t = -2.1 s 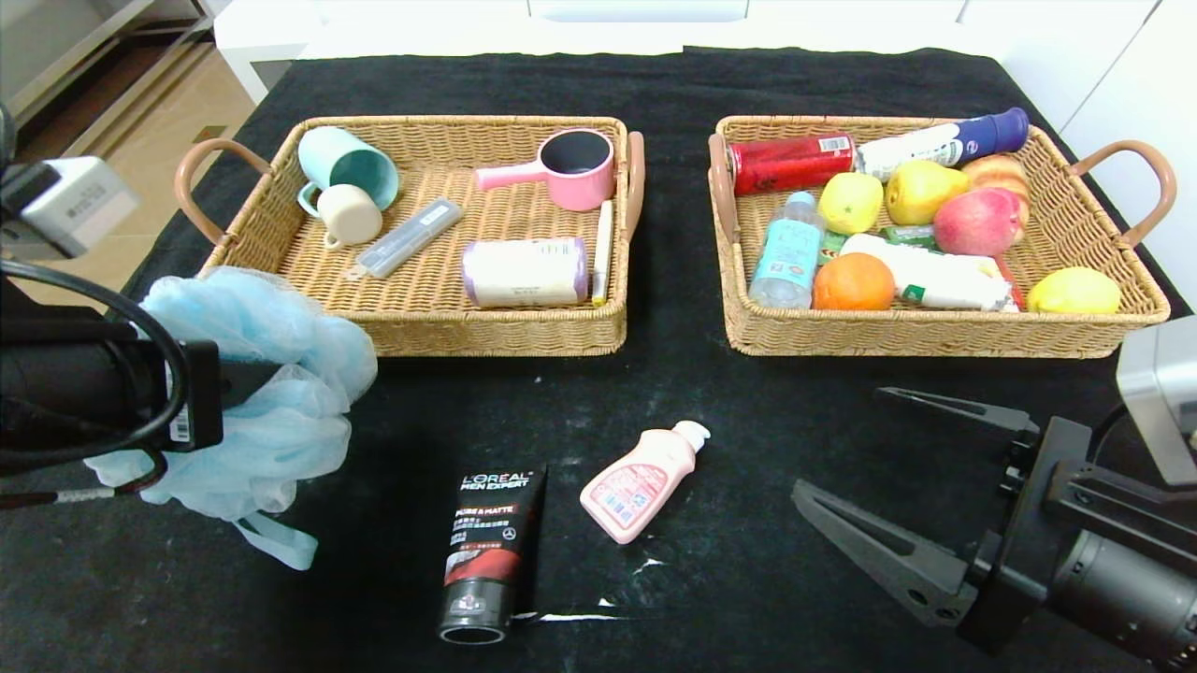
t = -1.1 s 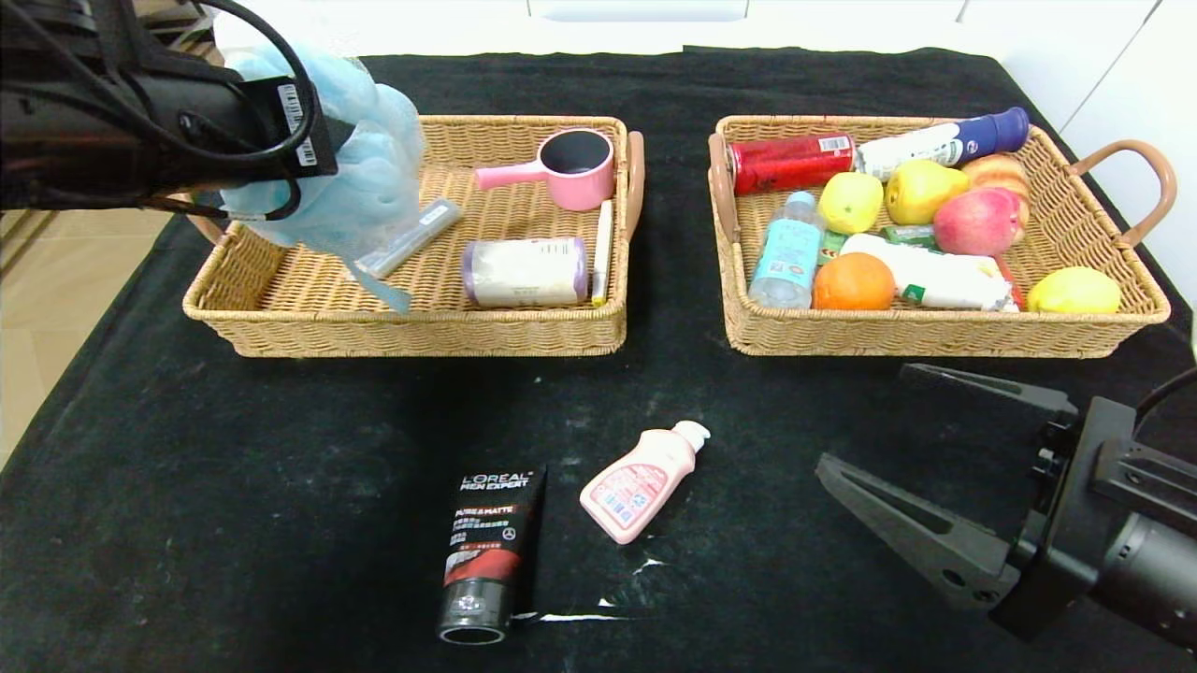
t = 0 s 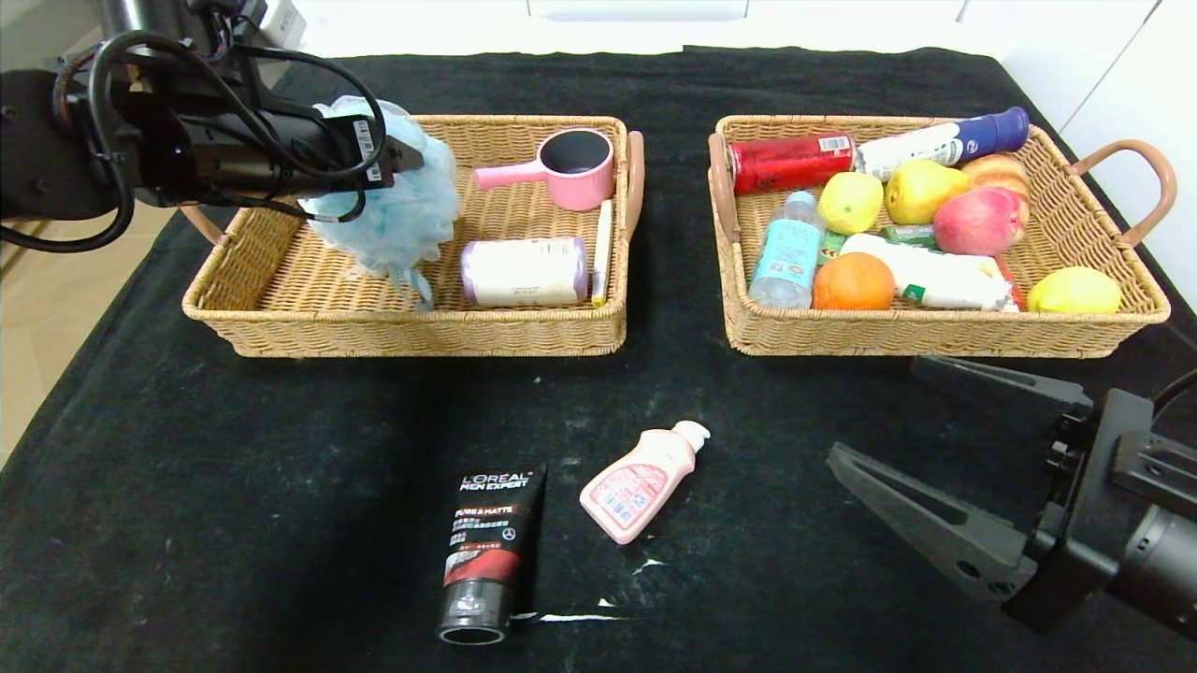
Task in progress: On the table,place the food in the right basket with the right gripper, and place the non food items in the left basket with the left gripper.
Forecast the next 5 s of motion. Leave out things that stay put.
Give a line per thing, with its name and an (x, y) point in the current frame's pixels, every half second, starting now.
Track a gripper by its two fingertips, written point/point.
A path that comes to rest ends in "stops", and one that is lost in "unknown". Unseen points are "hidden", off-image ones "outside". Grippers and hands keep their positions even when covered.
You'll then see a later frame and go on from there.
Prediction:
light blue bath pouf: (383, 193) (401, 196) stops
robot's left gripper: (352, 171)/(422, 162) (349, 179)/(433, 169) (332, 204)/(432, 196) (332, 341)/(448, 343) (371, 485)/(492, 497) (402, 533)/(520, 551) (418, 551)/(534, 573) (424, 559)/(537, 583) (451, 570)/(505, 581) stops
robot's right gripper: (837, 473)/(911, 377) (837, 476)/(911, 377) (840, 478)/(914, 378) (841, 482)/(915, 379) (841, 484)/(915, 380) (840, 488)/(914, 382) (840, 488)/(914, 382) (840, 488)/(913, 382) (838, 492)/(912, 385) stops

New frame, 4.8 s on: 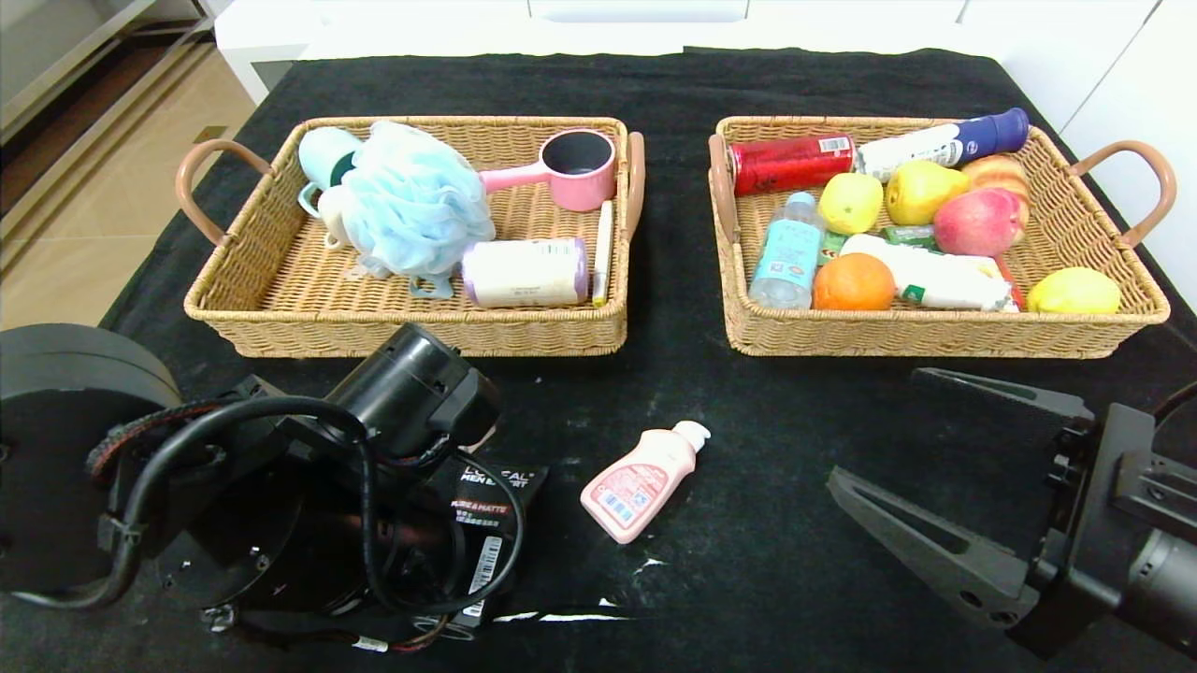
black L'Oreal tube: (479, 542) (461, 525) (456, 416) (462, 290) (478, 185) (493, 133) (495, 151) (494, 178) (490, 191) hidden hidden
robot's left gripper: (453, 571)/(507, 582) (435, 554)/(491, 565) (440, 453)/(497, 456) (453, 306)/(506, 300) (482, 213)/(534, 206) (501, 174)/(549, 167) (502, 186)/(547, 181) (495, 191)/(553, 184) (478, 195)/(559, 186) (487, 245)/(581, 256) (523, 330)/(611, 377)

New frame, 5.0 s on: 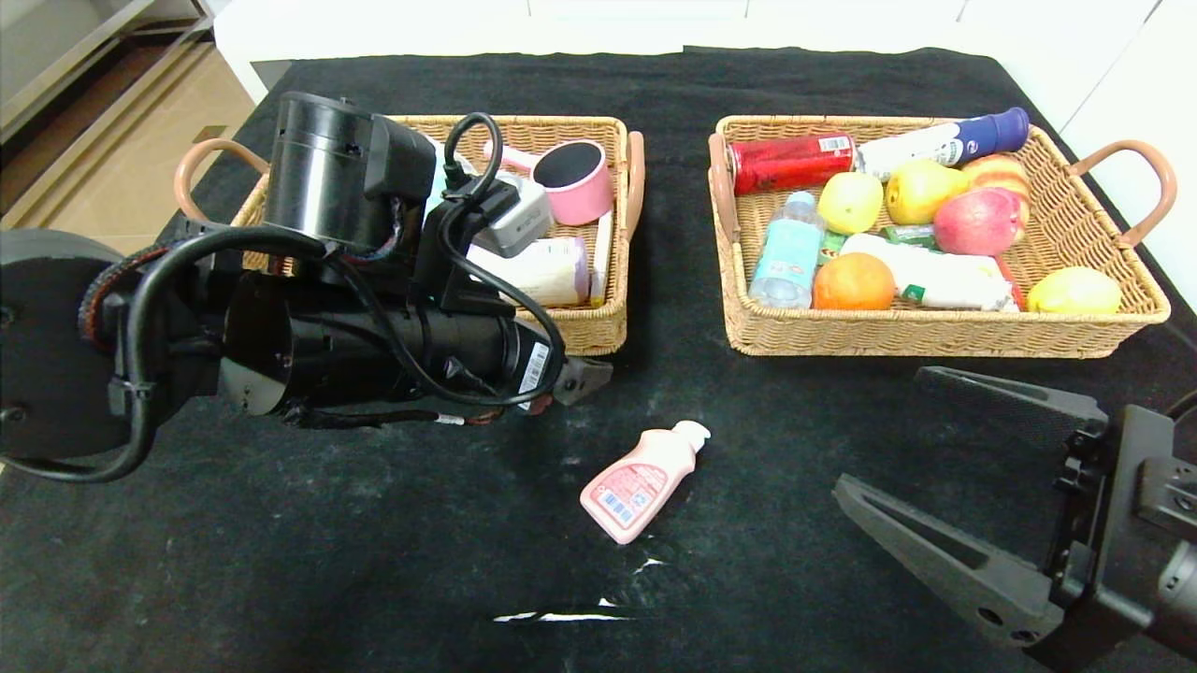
small pink bottle: (641, 482) (643, 483) (644, 484) (644, 483) (640, 479) (636, 475) (635, 475) (634, 475) (625, 434) (583, 346) (530, 251)
robot's left gripper: (523, 330)/(611, 377) (551, 370)/(634, 440) (581, 396)/(660, 472) (600, 416)/(678, 496) (604, 427)/(681, 508) (622, 450)/(661, 492) (622, 456)/(658, 494) (622, 456)/(658, 494) (613, 421)/(657, 450) (554, 337)/(604, 353) (498, 246)/(547, 252)

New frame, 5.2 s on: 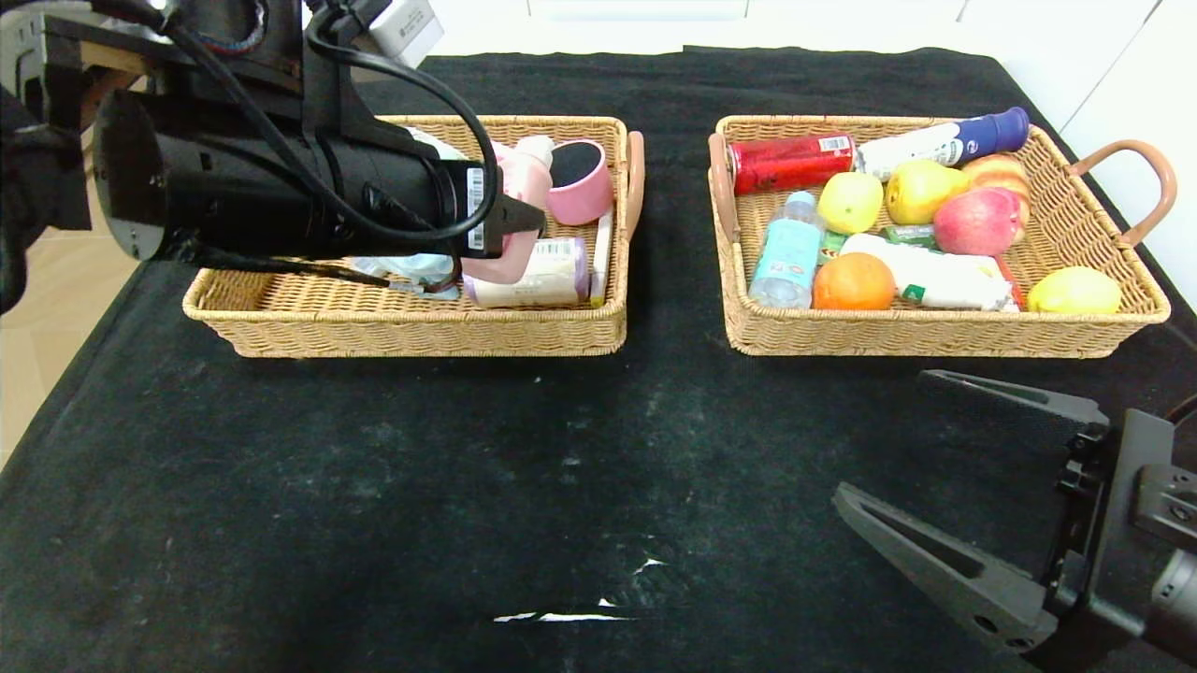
small pink bottle: (509, 213) (516, 173) (525, 195) (535, 221) stops
robot's left gripper: (494, 206)/(543, 208) (504, 172)/(550, 172) (496, 188)/(570, 190) (465, 201)/(555, 207) (365, 277)/(471, 299) (241, 344)/(353, 392) (65, 369)/(198, 419) outside outside outside outside
robot's right gripper: (843, 515)/(916, 394) (846, 515)/(918, 392) (845, 515)/(918, 392) (856, 508)/(928, 384) (889, 479)/(961, 359) (939, 430)/(1014, 334) (1184, 543)/outside outside stops

